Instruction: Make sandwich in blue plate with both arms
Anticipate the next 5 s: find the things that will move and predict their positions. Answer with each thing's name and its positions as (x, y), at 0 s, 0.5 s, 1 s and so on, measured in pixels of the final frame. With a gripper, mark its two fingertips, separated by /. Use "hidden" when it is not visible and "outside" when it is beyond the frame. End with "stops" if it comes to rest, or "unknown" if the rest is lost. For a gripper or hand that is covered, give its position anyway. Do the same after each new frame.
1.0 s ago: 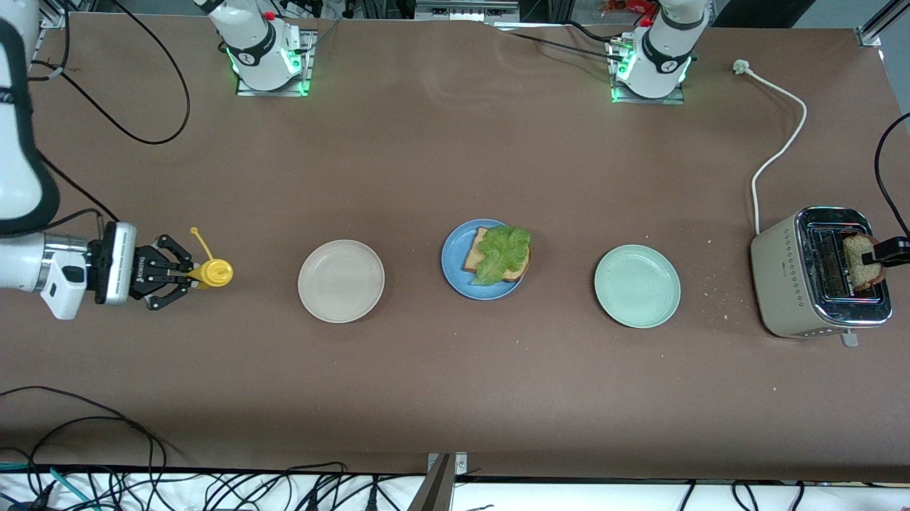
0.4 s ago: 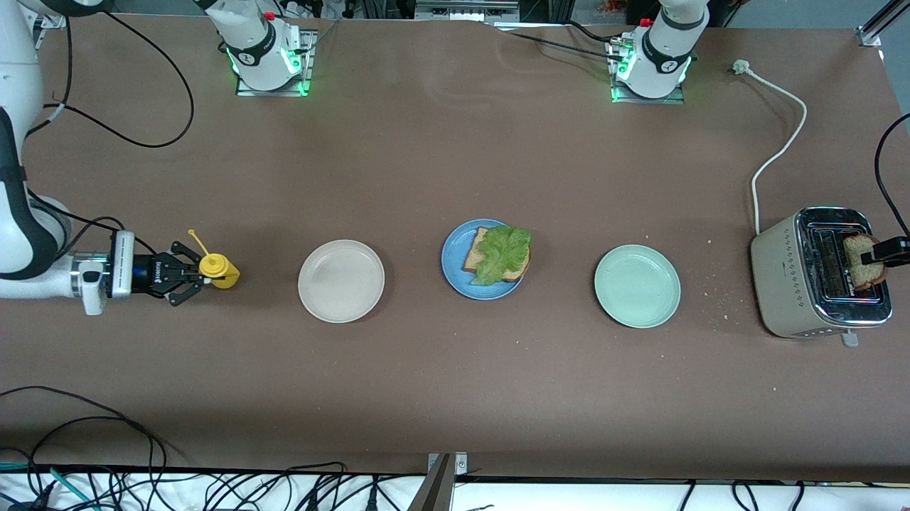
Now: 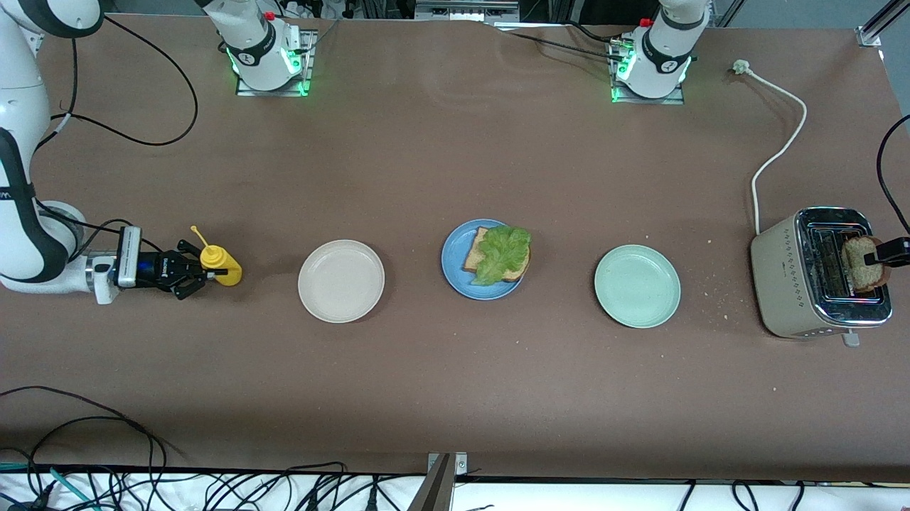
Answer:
toasted bread slice: (863, 263) (863, 263) (867, 256) (833, 242) (698, 234) (546, 220) (489, 245) (487, 256) stops
robot's left gripper: (868, 262)/(894, 264) (860, 263)/(875, 265) (878, 259)/(883, 259) (874, 232)/(879, 234) (731, 228)/(734, 230) (555, 213)/(559, 215) (485, 241)/(488, 242) (495, 256)/(498, 257) (503, 255)/(514, 258) (514, 259)/(544, 267) (594, 271)/(632, 283)
robot's right gripper: (228, 270)/(228, 267) (228, 264)/(229, 261) (230, 265)/(231, 260) (231, 271)/(232, 252) (216, 281)/(218, 244) (170, 275)/(168, 236) (96, 259)/(103, 220) (64, 224)/(95, 198) (94, 205)/(142, 190) (117, 212)/(167, 204) (123, 217)/(174, 213)

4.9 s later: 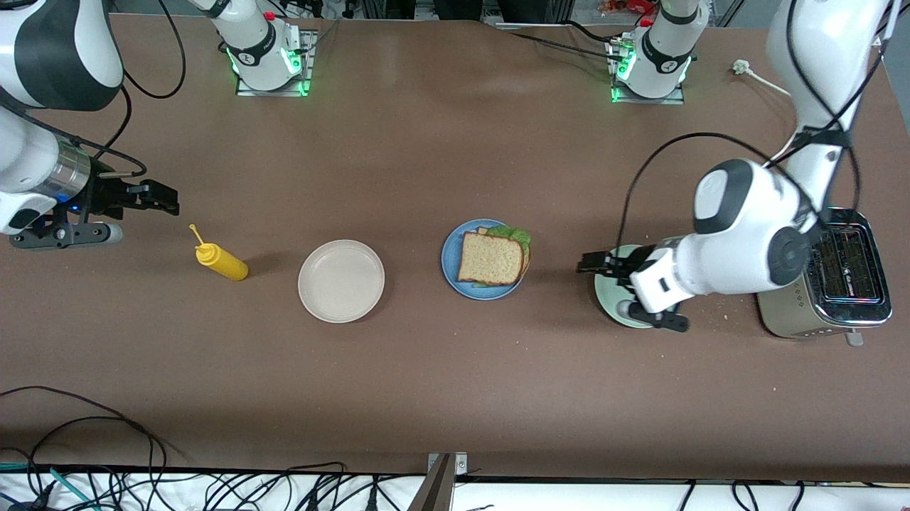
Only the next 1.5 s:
robot's left gripper: (571, 266)/(607, 278) (667, 264)/(716, 276) (710, 192)/(768, 201) (711, 183)/(768, 194)

